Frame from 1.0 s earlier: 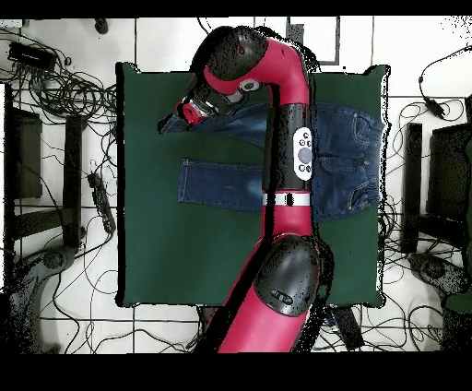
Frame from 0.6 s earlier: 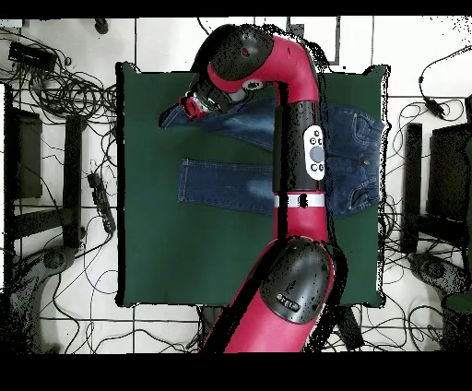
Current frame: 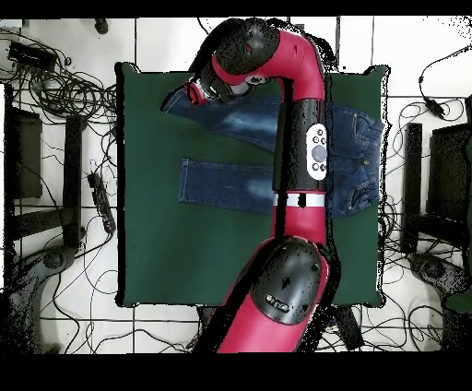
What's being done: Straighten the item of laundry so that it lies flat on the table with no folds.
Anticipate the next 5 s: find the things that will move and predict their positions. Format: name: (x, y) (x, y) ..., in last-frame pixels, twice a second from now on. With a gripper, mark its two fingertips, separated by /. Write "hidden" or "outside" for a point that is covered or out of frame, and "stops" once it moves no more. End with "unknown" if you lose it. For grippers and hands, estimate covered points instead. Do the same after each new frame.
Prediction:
blue denim jeans: (284, 154) (284, 153) (283, 151) (281, 147) stops
gripper: (195, 102)/(195, 102) (197, 98)/(197, 98) (198, 85)/(198, 85) (191, 65)/(191, 65) (189, 62)/(189, 62) (186, 70)/(191, 69) (183, 72)/(196, 69) (188, 69)/(202, 67) (232, 48)/(247, 45) (247, 43)/(263, 41) (258, 40)/(274, 38)

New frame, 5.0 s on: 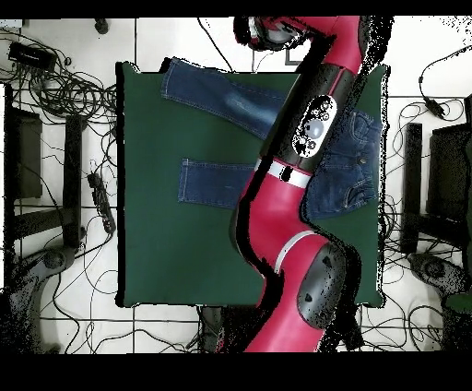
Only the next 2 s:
gripper: (258, 39)/(274, 38) (244, 23)/(261, 22) (235, 39)/(252, 39) (235, 82)/(251, 82) (237, 94)/(253, 96)

